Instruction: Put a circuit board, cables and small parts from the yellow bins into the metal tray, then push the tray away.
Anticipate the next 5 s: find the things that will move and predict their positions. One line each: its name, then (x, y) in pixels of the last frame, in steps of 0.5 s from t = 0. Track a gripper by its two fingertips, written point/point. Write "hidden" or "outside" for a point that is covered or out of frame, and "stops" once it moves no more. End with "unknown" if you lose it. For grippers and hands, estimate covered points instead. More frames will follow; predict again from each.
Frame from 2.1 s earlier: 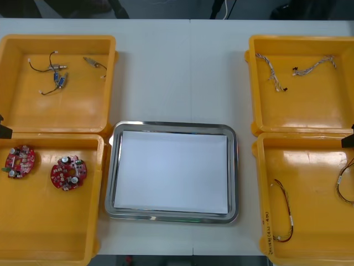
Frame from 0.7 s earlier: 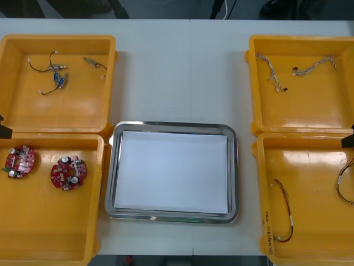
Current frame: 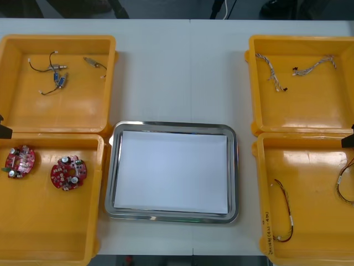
left gripper: (12, 134)/(3, 118) (12, 134)/(3, 118) (12, 134)/(3, 118) (13, 139)/(5, 123) (15, 143)/(6, 127) (17, 148)/(8, 132) (18, 155)/(9, 142) (15, 159)/(7, 147) (12, 159)/(4, 149) (14, 161)/(6, 152) (19, 165)/(11, 155)
right gripper: (342, 143)/(352, 127) (342, 143)/(352, 127) (342, 143)/(352, 127) (344, 142)/(353, 127) (347, 142)/(353, 127) (350, 141)/(353, 126) outside (347, 167)/(353, 155) (346, 167)/(353, 156) (342, 168)/(351, 157) (337, 171)/(346, 159)

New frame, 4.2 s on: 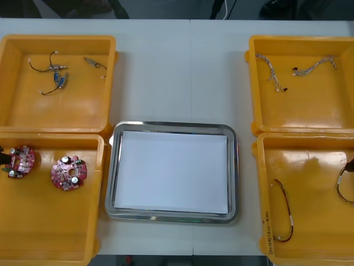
round red circuit board: (20, 161) (20, 161) (20, 161) (20, 161) (20, 161) (23, 161) (25, 162) (24, 165) (24, 167) stops
red, black and yellow cable: (348, 181) (348, 181) (348, 181) (348, 181) (348, 181) (347, 182) hidden hidden hidden (346, 130) (329, 137)
left gripper: (11, 160)/(3, 150) (16, 163)/(8, 153) (21, 166)/(13, 156) (25, 169)/(17, 159) (26, 170)/(19, 160) (23, 172)/(18, 163) (22, 175)/(17, 167) (21, 185)/(15, 186) (20, 196)/(14, 205) (4, 195)/(3, 200) outside
right gripper: (345, 167)/(353, 156) (340, 169)/(349, 158) (334, 172)/(344, 160) (330, 174)/(340, 161) (330, 174)/(338, 163) (335, 177)/(334, 168) outside outside outside (352, 139)/(353, 136) (332, 149)/(334, 145)

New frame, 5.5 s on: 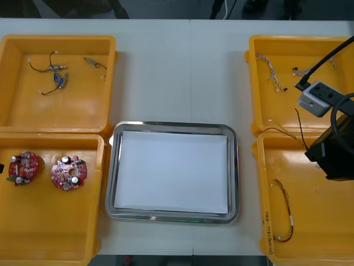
red, black and yellow cable: (299, 140) (283, 142) (267, 144) (265, 144) (264, 146) (265, 145) (267, 145) stops
left gripper: (3, 169)/(0, 158) (12, 170)/(6, 160) (21, 172)/(12, 161) (27, 172)/(18, 162) (29, 173)/(21, 163) (31, 175)/(22, 166) (32, 177)/(23, 168) stops
right gripper: (306, 155)/(308, 150) (290, 154)/(292, 149) (274, 154)/(276, 149) (272, 154)/(274, 149) (272, 155)/(273, 150) (272, 155)/(274, 149) stops

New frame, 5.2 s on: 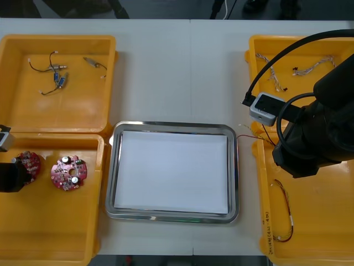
left gripper: (30, 177)/(24, 169) (27, 178)/(24, 171) (19, 184)/(16, 176) outside outside (8, 162)/(0, 156) (15, 161)/(6, 152) (23, 162)/(13, 154) (25, 170)/(13, 165) (30, 177)/(19, 171) (35, 182)/(23, 176)

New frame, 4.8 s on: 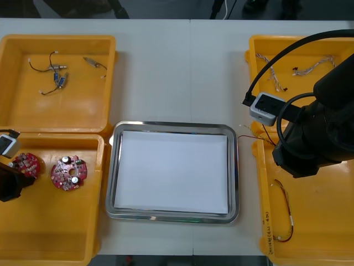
round red circuit board: (24, 170) (24, 170) (25, 171) (23, 174) (20, 177) (25, 186) (29, 196) (30, 199) stops
left gripper: (34, 181)/(22, 175) (37, 183)/(25, 178) (37, 183)/(27, 179) (35, 184)/(25, 182) (32, 187)/(23, 185) (37, 196)/(27, 194) (41, 206)/(32, 203) (38, 209)/(28, 205) (34, 210)/(23, 203) (26, 203)/(14, 195) (16, 200)/(4, 193)

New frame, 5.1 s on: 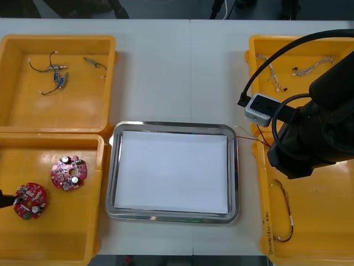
round red circuit board: (30, 201) (30, 201) (30, 201) (30, 201) (30, 201) (30, 201) (30, 201) (30, 201) (29, 202) (20, 199) (11, 183)
left gripper: (14, 200)/(2, 193) (24, 201)/(11, 195) (27, 211)/(12, 203) (29, 217)/(12, 208) (31, 219)/(15, 210) (34, 220)/(20, 212) (38, 220)/(25, 214) (36, 220)/(25, 215) (31, 220)/(25, 216) (22, 215)/(18, 212) (10, 199)/(6, 196)

